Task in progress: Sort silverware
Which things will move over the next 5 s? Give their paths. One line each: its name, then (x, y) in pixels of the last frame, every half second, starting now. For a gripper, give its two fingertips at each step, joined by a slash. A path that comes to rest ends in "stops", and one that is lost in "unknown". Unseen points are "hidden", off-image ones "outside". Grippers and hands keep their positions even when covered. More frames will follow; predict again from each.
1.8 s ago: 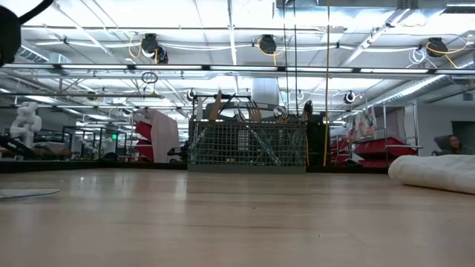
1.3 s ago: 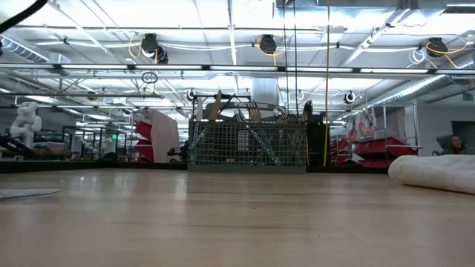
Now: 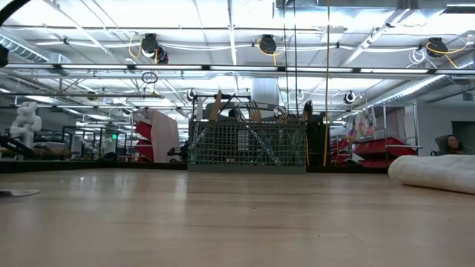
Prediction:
knife with green and white handle: (15, 194) (16, 194) (49, 190) (133, 178) (188, 173) (191, 177) (192, 177) (194, 177) (207, 154) (225, 88) (218, 32)
robot's left gripper: outside outside outside (153, 161)/(153, 161) (220, 115)/(220, 115) (191, 138)/(194, 131) (209, 151)/(214, 145) (224, 186)/(230, 187) (236, 180)/(236, 180) (270, 65)/(270, 65) (230, 8)/(230, 8)

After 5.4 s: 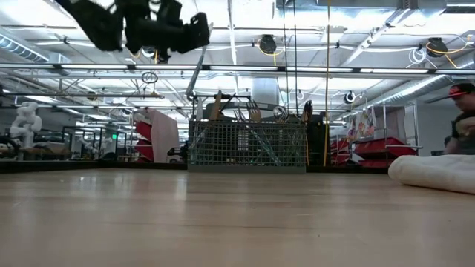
knife with green and white handle: (199, 64) (198, 104) (204, 116) (210, 128) (213, 128) stops
robot's left gripper: (210, 37)/(210, 37) (208, 66)/(208, 66) (214, 83)/(214, 83) (226, 98)/(229, 96) (230, 86)/(236, 81) (214, 20)/(215, 8) outside (134, 30)/(135, 18) (136, 60)/(135, 47) (139, 82)/(139, 69) (138, 87)/(138, 75)
robot's right gripper: outside outside outside outside outside outside outside outside outside/(390, 17) (383, 42)/(377, 58) (375, 69)/(375, 82)

